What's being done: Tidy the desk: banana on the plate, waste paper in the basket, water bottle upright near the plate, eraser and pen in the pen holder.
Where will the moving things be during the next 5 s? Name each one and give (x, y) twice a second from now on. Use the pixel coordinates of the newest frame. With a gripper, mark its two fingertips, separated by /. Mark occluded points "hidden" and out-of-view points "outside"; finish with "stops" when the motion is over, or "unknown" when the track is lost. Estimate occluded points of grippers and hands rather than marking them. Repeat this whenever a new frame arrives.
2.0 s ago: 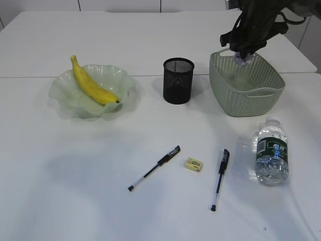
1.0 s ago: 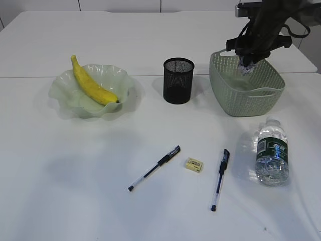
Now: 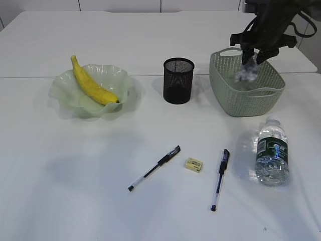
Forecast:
crumpled waste paper: (247, 73) (252, 92) (252, 91) stops
robot's right gripper: (246, 62)/(258, 63) (249, 61)/(263, 61) (255, 62)/(269, 61) (262, 43)/(278, 42) (250, 34)/(266, 36) (257, 13)/(273, 16) (272, 14)/(290, 15) (276, 19)/(295, 22) (291, 33)/(311, 35) (294, 66)/(315, 67) (294, 77)/(315, 78)

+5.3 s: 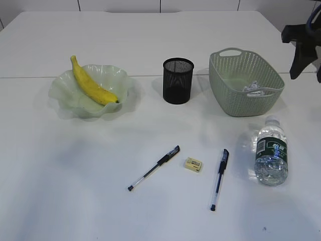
robot's right gripper: (294, 76)/(316, 78) (277, 94)/(310, 102) (269, 113)/(301, 119) (261, 116)/(291, 123) (257, 123)/(286, 130) (261, 124)/(291, 130) (261, 127)/(291, 132) (258, 134)/(287, 140) stops

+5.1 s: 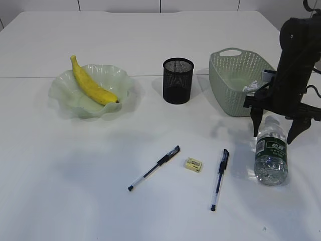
water bottle with green label: (271, 152) (271, 152) (271, 152) (271, 152) (271, 152) (271, 152) (272, 152) (273, 152) (274, 152) (277, 146) (279, 135)
robot's right gripper: (258, 136)/(287, 142) (260, 136)/(289, 141) (259, 139)/(287, 144) (259, 139)/(287, 144) (259, 139)/(287, 144) (259, 141)/(285, 146) (261, 142)/(282, 146) (261, 142)/(282, 146) (259, 142)/(280, 146) (263, 134)/(285, 135) (262, 122)/(284, 124)

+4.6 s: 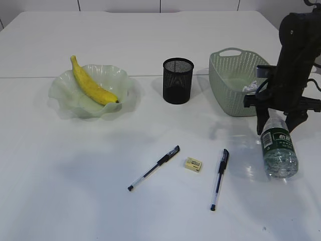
water bottle with green label: (278, 144) (280, 131) (275, 122) (266, 119) (265, 116) (265, 115) (238, 101) (218, 90) (202, 80) (186, 71) (179, 63)
robot's right gripper: (261, 133)/(283, 135) (263, 117)/(284, 119) (257, 105)/(278, 106) (239, 103)/(259, 103) (240, 101)/(260, 100) (239, 101)/(259, 100) (215, 90)/(230, 88) (191, 79)/(203, 77) (173, 71)/(180, 67) (165, 61)/(171, 57) (164, 60)/(169, 55)

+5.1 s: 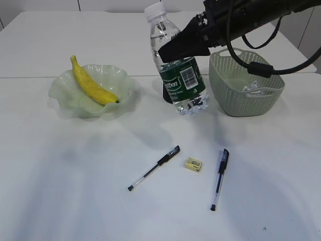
water bottle with green label: (178, 61) (173, 53) (166, 42) (162, 35) (161, 32) (159, 29) (159, 28) (159, 28) (158, 27) (157, 24) (157, 23)
robot's left gripper: outside outside outside outside outside outside outside (0, 95)/(15, 98) (43, 95)/(55, 100) (56, 104)/(64, 110) (65, 100)/(70, 108)
robot's right gripper: (161, 55)/(166, 50) (156, 46)/(160, 39) (150, 32)/(154, 25) (147, 21)/(152, 16) (146, 18)/(151, 13) (145, 14)/(150, 9) (145, 13)/(150, 8) (145, 13)/(150, 8) (145, 12)/(150, 8) (144, 7)/(149, 4) (144, 7)/(149, 3)

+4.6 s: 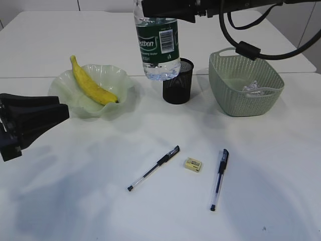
water bottle with green label: (157, 23) (157, 23) (157, 23) (155, 17) (153, 10) (150, 10) (143, 12) (137, 14) (133, 16) (125, 19) (124, 20)
robot's left gripper: (57, 105)/(63, 112) (66, 98)/(71, 105) (68, 92)/(72, 99) (68, 92)/(72, 99) (68, 92)/(72, 99) (61, 70)/(66, 74) (53, 56)/(66, 63) (61, 35)/(73, 42) (87, 44)/(99, 52) (88, 42)/(102, 48) (91, 38)/(101, 42)
robot's right gripper: (144, 7)/(149, 4) (144, 7)/(149, 3) (144, 7)/(149, 3) (143, 5)/(149, 1) outside outside outside outside outside outside outside

